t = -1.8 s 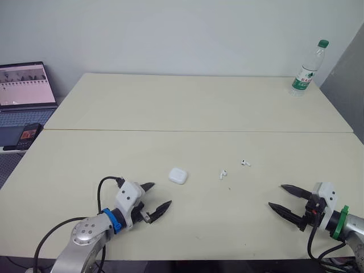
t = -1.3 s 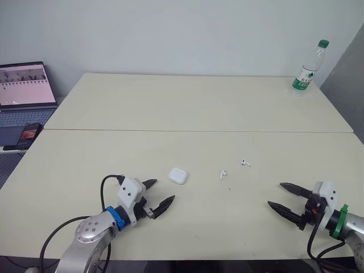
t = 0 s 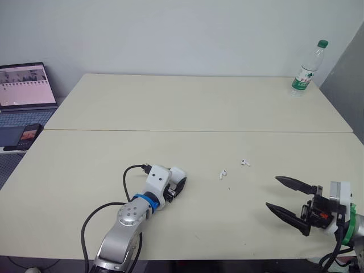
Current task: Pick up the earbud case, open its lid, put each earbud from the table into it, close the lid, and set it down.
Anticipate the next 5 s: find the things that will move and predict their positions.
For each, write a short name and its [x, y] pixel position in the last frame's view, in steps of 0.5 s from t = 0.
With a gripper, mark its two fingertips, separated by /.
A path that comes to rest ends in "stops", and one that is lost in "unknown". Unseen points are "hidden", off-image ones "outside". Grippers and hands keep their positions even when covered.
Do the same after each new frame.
white earbud case: [177, 175] [207, 163] [231, 154] [231, 155] [232, 158] [237, 171] [241, 183] [237, 182] [233, 181] stops
left gripper: [173, 169]/[187, 177] [205, 154]/[218, 169] [231, 142]/[243, 164] [231, 142]/[243, 168] [231, 145]/[242, 174] [229, 158]/[236, 185] [227, 170]/[230, 197] [229, 172]/[232, 189] [230, 173]/[233, 186] [229, 172]/[232, 187] [227, 173]/[231, 185]
right gripper: [275, 177]/[266, 202] [252, 163]/[247, 176] [233, 152]/[231, 155] [229, 155]/[228, 157] [228, 159]/[226, 162] [234, 167]/[232, 176] [239, 176]/[238, 191] [236, 174]/[234, 189] [233, 173]/[232, 188] stops

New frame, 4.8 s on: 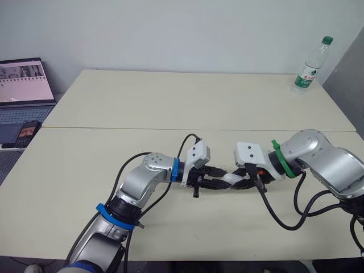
white earbud case: [232, 180] [231, 180] [230, 173] [226, 171] [223, 173] [220, 174] [190, 174] [181, 166] [178, 164] stops
left gripper: [227, 173]/[231, 185] [226, 174]/[230, 185] [223, 168]/[229, 178] [219, 166]/[226, 176] [216, 169]/[223, 178] [213, 171]/[220, 181] [183, 173]/[191, 181] [175, 166]/[182, 173] [172, 164]/[180, 171] stops
right gripper: [231, 173]/[230, 188] [231, 173]/[229, 188] [231, 158]/[231, 185] [235, 146]/[231, 171] [235, 135]/[229, 160] [234, 125]/[226, 149] [235, 143]/[226, 164] [228, 154]/[218, 174] [226, 160]/[217, 179] [232, 161]/[223, 177] [231, 164]/[225, 173]

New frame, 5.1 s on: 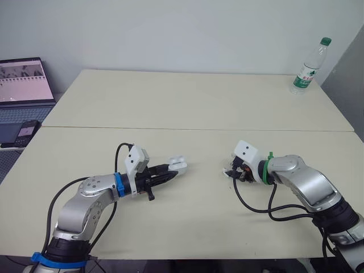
white earbud: [225, 172] [220, 170] [218, 168] [219, 166] [219, 167] [220, 168] hidden [238, 167] [239, 166] [245, 169] [292, 197]
right gripper: [230, 164]/[225, 172] [227, 167]/[224, 172] [225, 166]/[223, 170] [221, 160]/[218, 168] [216, 161]/[213, 171] [216, 167]/[214, 172] [223, 166]/[222, 170] [238, 162]/[236, 171] [238, 164]/[236, 174] [243, 168]/[241, 174] [291, 195]/[291, 203]

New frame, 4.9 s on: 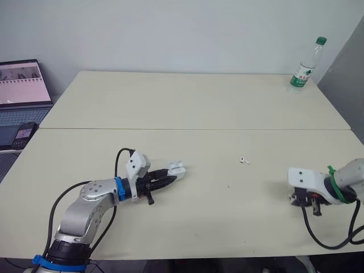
white earbud: [292, 197] [292, 197] [292, 197] [292, 197] [287, 198] [282, 198] [282, 198] [282, 199] [283, 200] [285, 202] [287, 204]
right gripper: [292, 196]/[291, 204] [294, 192]/[294, 203] [300, 187]/[298, 204] [304, 181]/[300, 203] [296, 175]/[289, 197] [291, 172]/[285, 195] [282, 167]/[279, 191] [280, 168]/[276, 192] [276, 169]/[272, 193] [281, 170]/[277, 194] [287, 172]/[283, 195]

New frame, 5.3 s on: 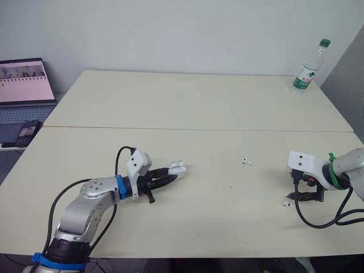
white earbud: [288, 205] [288, 205] [287, 204] [286, 201] [287, 197] [287, 197] [287, 197] [287, 197] [287, 197] [286, 197] [280, 195]
right gripper: [290, 173]/[286, 196] [294, 177]/[291, 202] [292, 182]/[289, 206] [292, 176]/[287, 199] [294, 169]/[288, 192] [286, 184]/[291, 212] [279, 182]/[289, 209] [280, 188]/[288, 207] [280, 191]/[286, 205] [282, 194]/[286, 203] [275, 192]/[278, 200]

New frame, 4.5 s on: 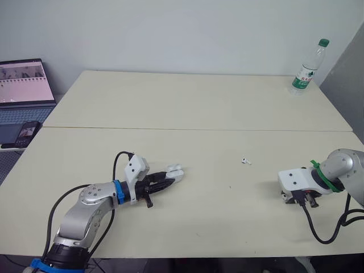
white earbud case: [175, 173] [177, 170] [196, 155] [219, 134] [218, 129] [217, 125] [217, 126] [218, 127] [209, 139] [201, 150] [200, 153]
white earbud: [286, 197] [280, 195] [258, 158] [231, 112] [224, 116] [217, 119] [217, 123] [219, 125] [209, 139] [202, 151] [201, 154]
left gripper: [168, 172]/[175, 179] [170, 170]/[178, 177] [189, 155]/[198, 162] [214, 136]/[223, 141] [213, 132]/[222, 137] [213, 128]/[221, 132] [212, 130]/[220, 134] [212, 131]/[220, 136] [203, 142]/[212, 147] [196, 152]/[205, 157] [195, 155]/[205, 160]
right gripper: [282, 194]/[286, 203] [275, 192]/[278, 200] [254, 156]/[254, 162] [229, 111]/[225, 113] [224, 114]/[220, 117] [220, 117]/[214, 120] [218, 121]/[213, 123] [223, 120]/[210, 126] [242, 135]/[226, 146] [253, 146]/[239, 164] [251, 149]/[241, 165]

